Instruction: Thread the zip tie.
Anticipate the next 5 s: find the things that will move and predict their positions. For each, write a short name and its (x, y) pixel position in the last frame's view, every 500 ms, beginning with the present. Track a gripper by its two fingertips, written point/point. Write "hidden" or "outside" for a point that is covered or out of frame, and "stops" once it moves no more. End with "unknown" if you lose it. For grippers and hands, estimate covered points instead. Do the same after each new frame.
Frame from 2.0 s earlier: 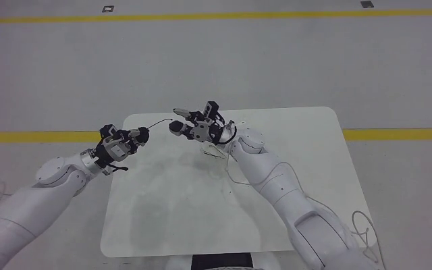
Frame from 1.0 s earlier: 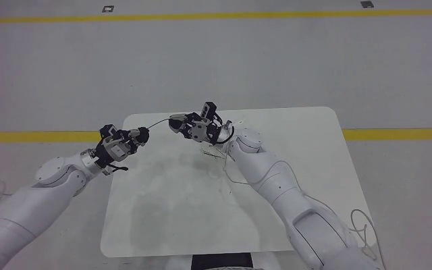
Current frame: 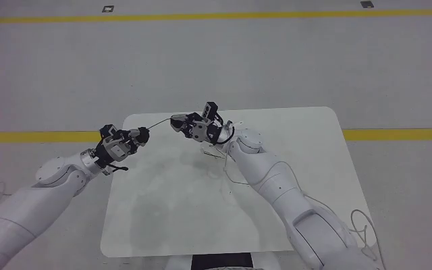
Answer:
black zip tie: (159, 122) (169, 119) (171, 119) (173, 121) (167, 127) (161, 133) (156, 138) (155, 139) (154, 141) (152, 144) (151, 146)
robot's left gripper: (148, 130)/(148, 130) (153, 146)/(134, 117) (154, 148)/(133, 117) (152, 152)/(140, 130) (154, 147)/(134, 125) (159, 149)/(140, 127) (163, 151)/(142, 129) (164, 147)/(152, 134) (162, 147)/(155, 138) (161, 146)/(157, 142) (159, 145)/(158, 144)
robot's right gripper: (171, 116)/(170, 117) (175, 113)/(175, 113) (175, 114)/(175, 115) (178, 115)/(178, 116) (176, 120)/(176, 120) (170, 124)/(169, 124) (160, 132)/(160, 133) (162, 134)/(162, 134) (164, 136)/(164, 137) (163, 139)/(163, 140) (161, 141)/(161, 142)

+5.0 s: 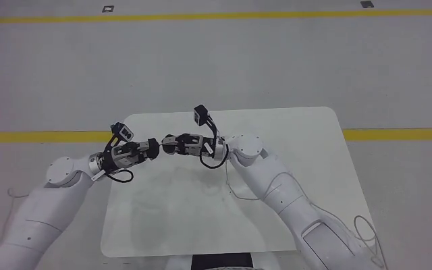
black zip tie: (151, 146) (151, 146) (150, 147) (146, 148) (142, 138) (137, 128) (136, 124) stops
robot's left gripper: (159, 145)/(158, 144) (159, 145)/(159, 145) (158, 146)/(158, 146) (155, 147)/(155, 147) (148, 135)/(148, 135) (146, 126)/(145, 126) (145, 120)/(145, 120) stops
robot's right gripper: (161, 141)/(161, 142) (161, 141)/(161, 142) (164, 133)/(166, 144) (179, 117)/(184, 136) (179, 117)/(184, 136) (179, 117)/(184, 136) (179, 117)/(185, 135) (182, 138)/(208, 137) (180, 142)/(206, 137) (183, 147)/(210, 137) (183, 147)/(210, 137)

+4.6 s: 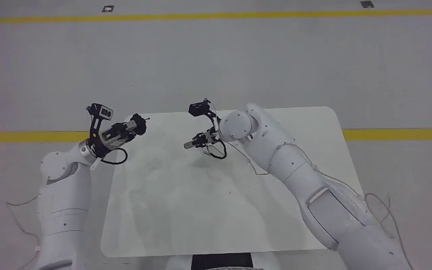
robot's right gripper: (183, 147)/(210, 137) (183, 147)/(210, 137) (194, 157)/(216, 136) (196, 156)/(218, 136) (199, 157)/(221, 136) (205, 152)/(218, 139) (212, 151)/(214, 149) (214, 151)/(215, 150) (214, 153)/(217, 149) (212, 157)/(216, 152) (213, 157)/(215, 156)

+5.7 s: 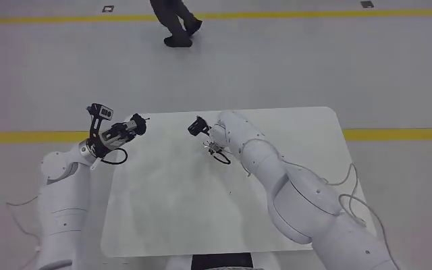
black zip tie: (136, 124) (136, 124) (136, 124) (136, 124) (136, 124) (136, 124) (136, 124) (140, 120) (145, 116) (148, 113) (148, 113)
black zip tie: (211, 150) (209, 149) (208, 146) (206, 138) (205, 130) (203, 100) (193, 89) (185, 89) (178, 89) (172, 90) (169, 91)
robot's left gripper: (145, 120)/(145, 120) (145, 120)/(145, 120) (145, 120)/(145, 120) (145, 120)/(145, 120) (145, 120)/(145, 120) (145, 120)/(145, 120) (145, 120)/(145, 120) (150, 115)/(150, 115) (155, 109)/(155, 109) stops
robot's right gripper: (214, 149)/(214, 149) (211, 152)/(211, 152) (209, 152)/(209, 152) (205, 146)/(205, 145) (203, 130)/(203, 130) (199, 107)/(199, 107) (188, 87)/(188, 87) (182, 86)/(182, 86) (178, 85)/(178, 85) (168, 90)/(168, 90) (164, 90)/(164, 90)

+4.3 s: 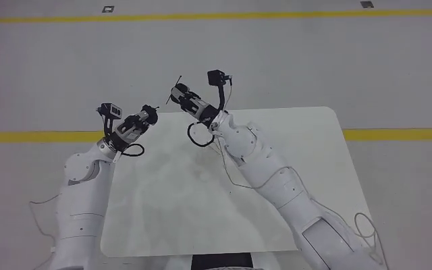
black zip tie: (173, 90) (170, 91) (167, 91) (165, 92) (165, 92) (165, 93) stops
robot's right gripper: (171, 89)/(171, 89) (164, 90)/(164, 90) (162, 93)/(162, 93) (162, 91)/(163, 91) (164, 91)/(164, 91) (163, 92)/(163, 92) stops

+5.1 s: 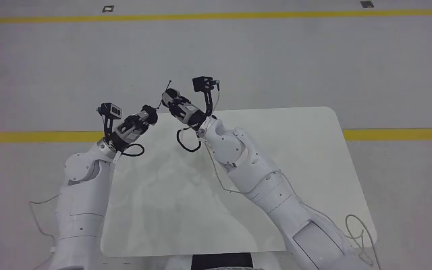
black zip tie: (148, 113) (149, 113) (149, 113) (150, 112) (150, 111) (151, 111) (149, 110) (148, 109) (144, 107) (140, 106) (139, 108)
black zip tie: (163, 95) (163, 96) (163, 97) (163, 99) (161, 101) (160, 103) (161, 100) (162, 98) (157, 94) (152, 92) (150, 94)
robot's left gripper: (155, 109)/(154, 109) (155, 109)/(154, 109) (156, 108)/(155, 108) (157, 108)/(157, 108) (157, 107)/(157, 107) (157, 107)/(157, 107) (155, 105)/(155, 105) (150, 100)/(150, 100) (150, 102)/(150, 102) (144, 102)/(144, 102) (143, 101)/(143, 101)
robot's right gripper: (162, 94)/(162, 94) (162, 94)/(162, 94) (162, 96)/(162, 96) (161, 97)/(161, 97) (160, 100)/(160, 100) (158, 102)/(159, 102) (159, 99)/(163, 98) (159, 103)/(188, 89) (160, 104)/(191, 87) (160, 116)/(193, 87) (160, 116)/(195, 85)

